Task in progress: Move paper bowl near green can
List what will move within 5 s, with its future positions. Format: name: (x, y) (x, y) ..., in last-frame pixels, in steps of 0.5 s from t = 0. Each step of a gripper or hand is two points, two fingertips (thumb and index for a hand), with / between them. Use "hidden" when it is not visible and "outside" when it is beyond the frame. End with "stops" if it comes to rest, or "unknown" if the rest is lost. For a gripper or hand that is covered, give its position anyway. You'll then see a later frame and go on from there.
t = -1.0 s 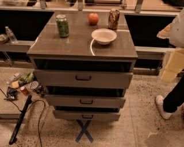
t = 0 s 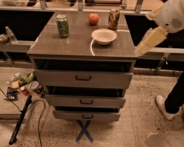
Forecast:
white paper bowl: (104, 36) (104, 36) (104, 36) (104, 36) (104, 36) (105, 35) (104, 33) (99, 31) (87, 29) (77, 32) (73, 34)
robot gripper with yellow fingers: (137, 53)/(146, 16) (120, 46)/(132, 13) (110, 45)/(123, 15) (105, 46)/(119, 17) (99, 45)/(112, 20) (99, 41)/(106, 28) (99, 38)/(102, 31) (95, 35)/(97, 30) (85, 34)/(87, 28) (76, 37)/(78, 30) (72, 38)/(74, 32)
human hand: outside outside outside outside (176, 54)/(174, 58) (165, 59)/(167, 63) outside outside outside outside outside

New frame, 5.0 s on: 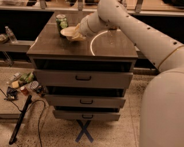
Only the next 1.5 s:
white paper bowl: (73, 34) (71, 38) stops
robot gripper with yellow fingers: (72, 38)/(74, 32) (71, 46)/(71, 27) (73, 50)/(74, 17) (88, 41)/(96, 9)

